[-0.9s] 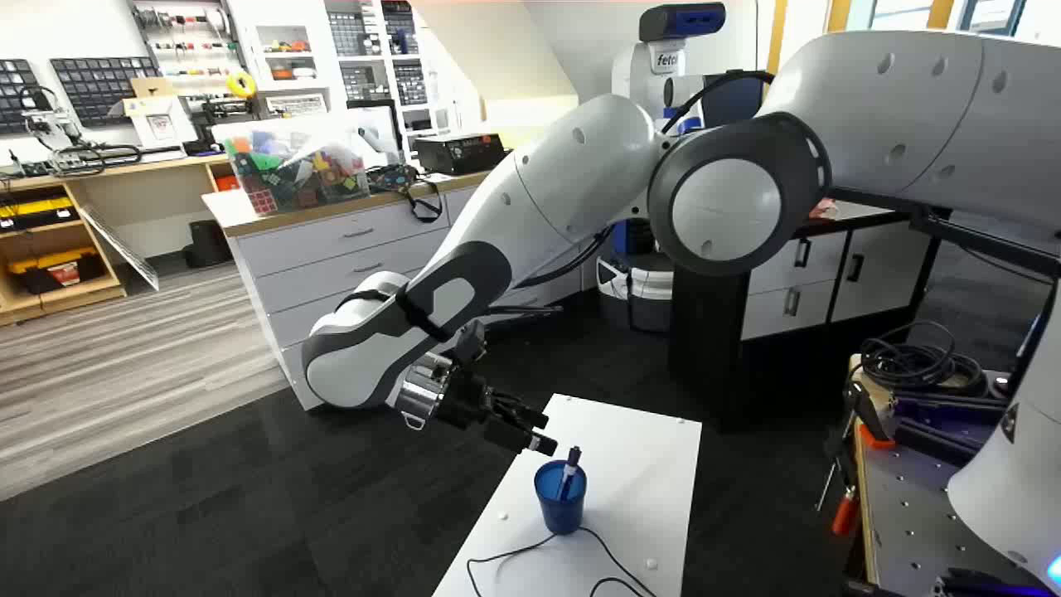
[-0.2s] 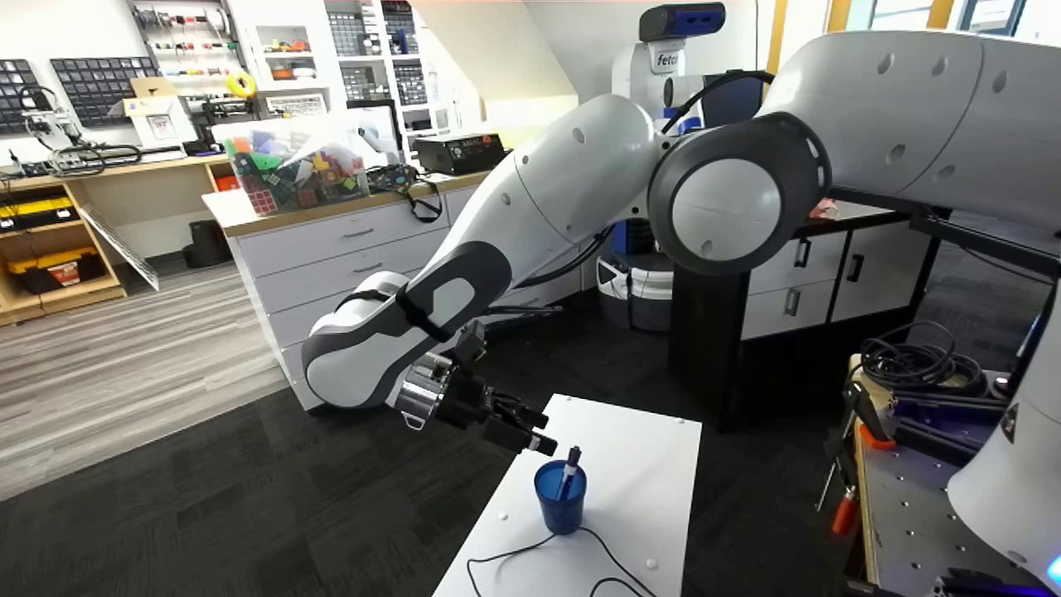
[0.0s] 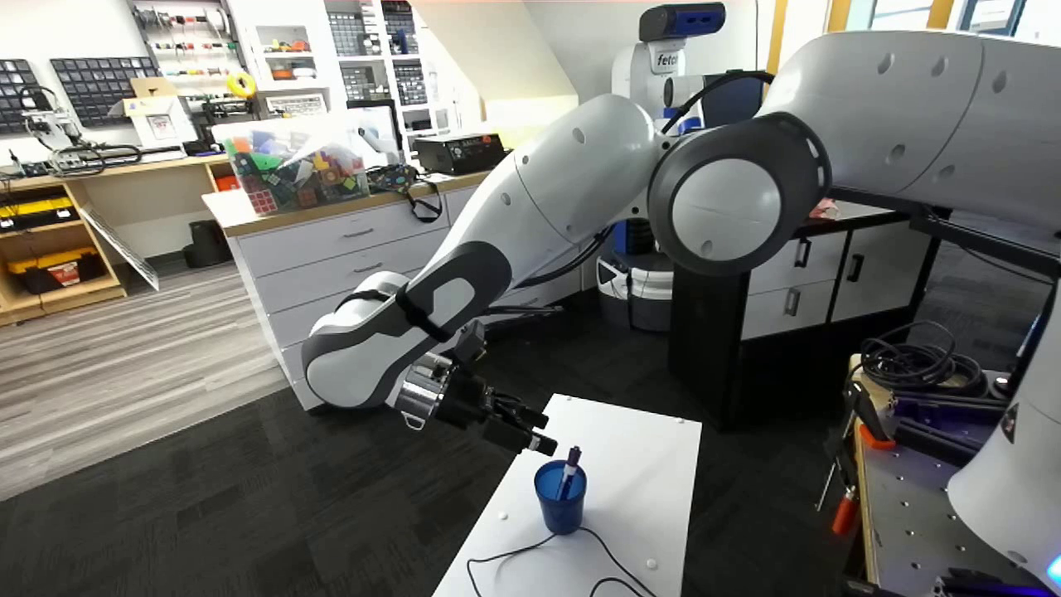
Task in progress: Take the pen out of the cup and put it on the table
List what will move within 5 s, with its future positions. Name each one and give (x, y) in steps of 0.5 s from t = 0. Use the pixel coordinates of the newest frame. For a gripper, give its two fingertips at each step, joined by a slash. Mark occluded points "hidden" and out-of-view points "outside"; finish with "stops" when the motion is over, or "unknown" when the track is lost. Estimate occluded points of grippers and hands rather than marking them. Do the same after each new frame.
gripper: (547, 423)/(555, 447) (549, 425)/(557, 449) (555, 429)/(564, 453) (563, 438)/(572, 463) (565, 446)/(575, 475) (571, 443)/(581, 473) (577, 440)/(584, 462) (586, 452)/(589, 463) (588, 463)/(590, 471) (587, 462)/(588, 468) (574, 447)/(575, 453)

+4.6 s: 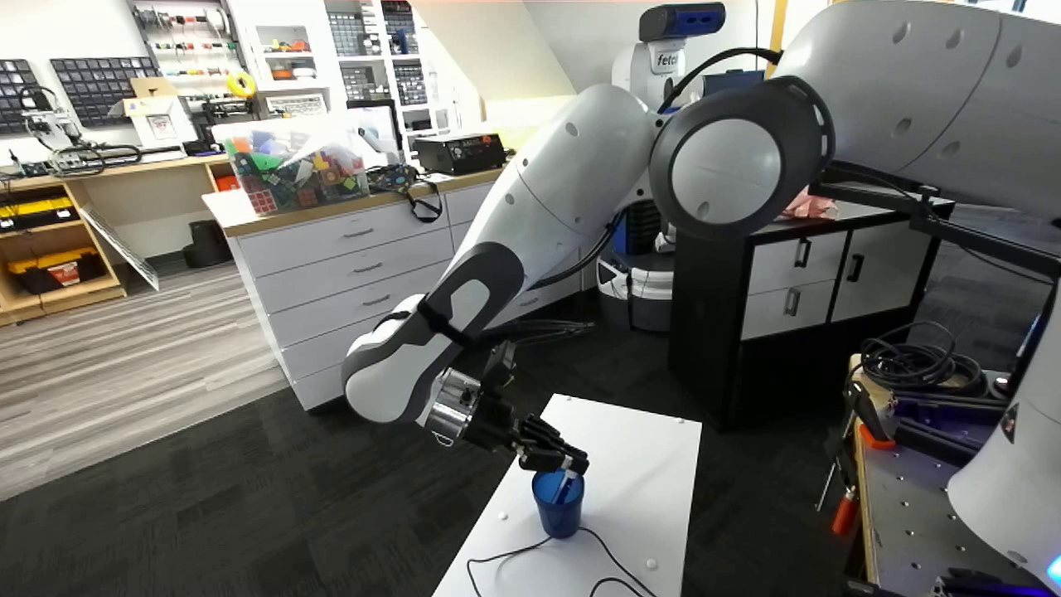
purple and white marker pen: (565, 483) (559, 467) (553, 451) (552, 433) (566, 416) (563, 417) (547, 427) (553, 443) (567, 455) (577, 468) (578, 469)
gripper: (584, 460)/(586, 466) (572, 443)/(573, 450) (570, 428)/(571, 434) (574, 400)/(575, 405) (592, 384)/(593, 390) (586, 393)/(587, 399) (569, 405)/(569, 412) (579, 426)/(579, 434) (594, 438)/(595, 450) (601, 432)/(604, 467) (602, 424)/(604, 468)

